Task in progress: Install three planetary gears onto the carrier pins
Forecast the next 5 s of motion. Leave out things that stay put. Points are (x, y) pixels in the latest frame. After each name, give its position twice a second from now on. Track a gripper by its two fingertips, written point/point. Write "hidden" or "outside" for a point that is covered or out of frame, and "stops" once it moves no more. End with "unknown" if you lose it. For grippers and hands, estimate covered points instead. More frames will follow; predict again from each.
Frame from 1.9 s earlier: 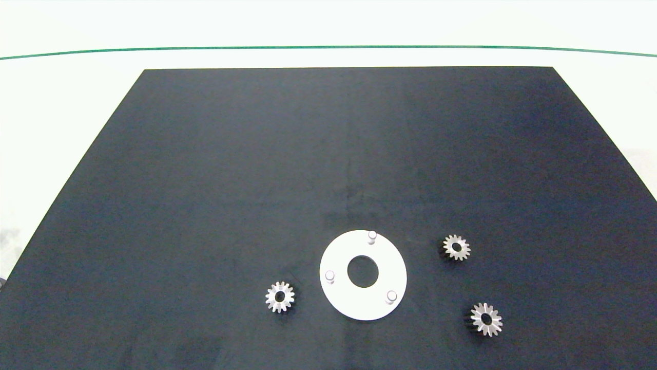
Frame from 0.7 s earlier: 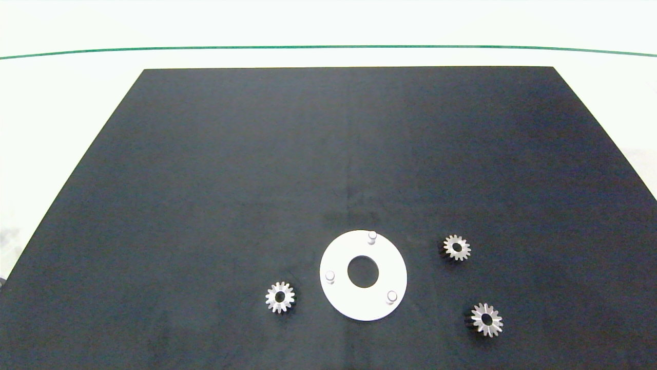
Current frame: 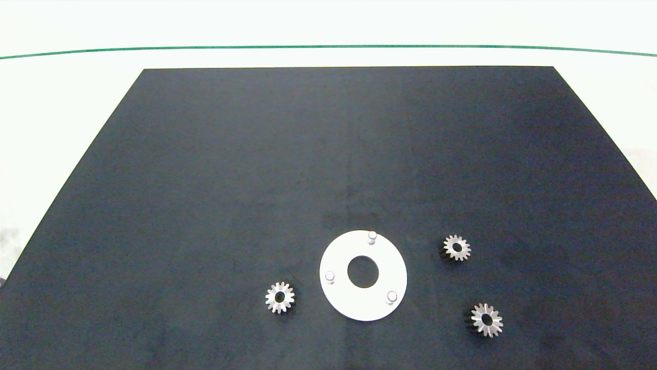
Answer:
right gripper: outside (590, 369)/(622, 313) (560, 369)/(589, 313) (531, 366)/(560, 305) (493, 360)/(521, 301) (476, 353)/(504, 297) (470, 350)/(497, 294) (466, 345)/(494, 291) (465, 341)/(489, 296) (466, 336)/(484, 303) (466, 332)/(480, 307)

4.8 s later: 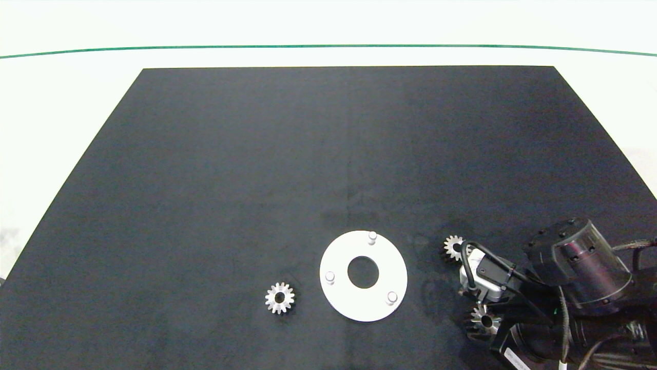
small silver gear: (485, 320) (485, 318) (485, 317) (484, 315) (472, 309) (451, 301) (428, 297) (410, 297) (404, 296) stops
right gripper: (466, 333)/(480, 307) (467, 331)/(480, 307) (468, 330)/(480, 306) (466, 328)/(479, 303) (456, 323)/(468, 296) (436, 317)/(448, 288) (415, 315)/(427, 285) (400, 315)/(413, 284) (392, 312)/(408, 283) stops

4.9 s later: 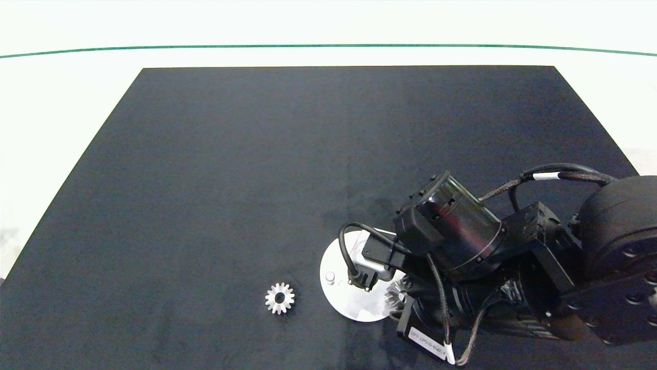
right gripper: (389, 312)/(407, 284) (386, 312)/(403, 283) (383, 311)/(400, 283) (382, 312)/(400, 284) (381, 312)/(399, 285) (388, 324)/(422, 269) (465, 311)/(506, 250) (496, 296)/(538, 241) (476, 288)/(518, 240) (456, 280)/(499, 239) (442, 274)/(484, 237)

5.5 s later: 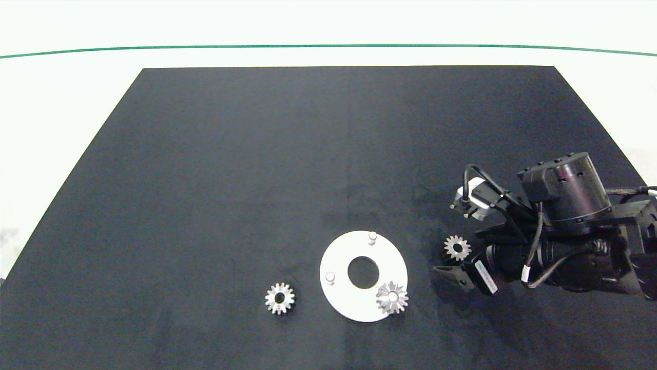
small silver gear: (457, 249) (457, 249) (456, 248) (456, 248) (456, 248) (455, 247) (455, 247) (454, 246) (432, 242) (409, 239) (388, 235)
right gripper: (432, 268)/(473, 233) (429, 264)/(467, 231) (433, 261)/(461, 235) (434, 258)/(457, 237) (435, 256)/(454, 239) (435, 254)/(452, 239) (435, 255)/(452, 239) (434, 254)/(451, 238) (414, 251)/(431, 235) (392, 247)/(410, 231) (372, 244)/(390, 227)

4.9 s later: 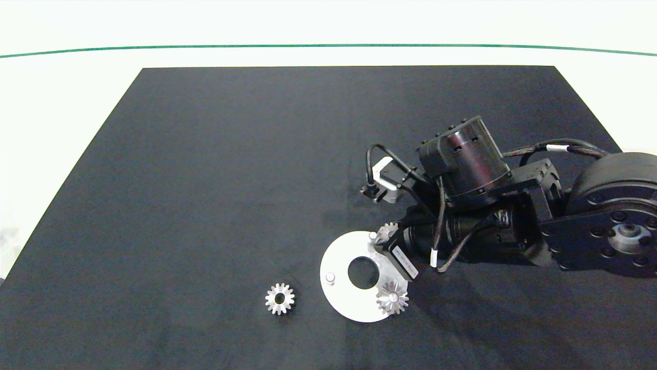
small silver gear: (389, 235) (383, 234) (377, 233) (373, 232) (373, 231) (375, 233) (384, 232) (387, 233) stops
right gripper: (373, 245)/(391, 227) (366, 243)/(385, 226) (360, 242)/(380, 225) (356, 241)/(376, 224) (355, 241)/(375, 223) (358, 242)/(377, 225) (368, 241)/(386, 224) (371, 241)/(389, 225) (368, 243)/(393, 223) (388, 241)/(431, 204) (473, 227)/(527, 184)

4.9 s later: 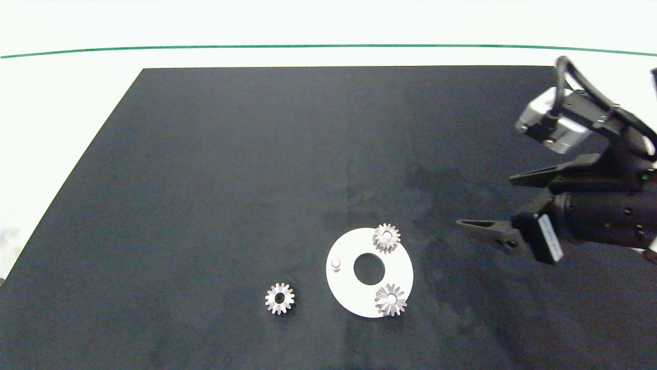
right gripper: (456, 222)/(508, 179) (579, 258)/(638, 211) (590, 249)/(652, 202) (589, 249)/(652, 207) (585, 234)/(650, 196) (577, 220)/(643, 184) (569, 219)/(633, 184) (564, 224)/(628, 188) (563, 226)/(626, 190) stops
left gripper: outside (9, 308)/(87, 362) (102, 294)/(147, 369) (142, 282)/(184, 355) (186, 274)/(224, 344) (223, 281)/(261, 350) (246, 295)/(286, 364) (257, 290)/(296, 354) (264, 286)/(303, 347) (265, 282)/(304, 341) (264, 281)/(303, 337)

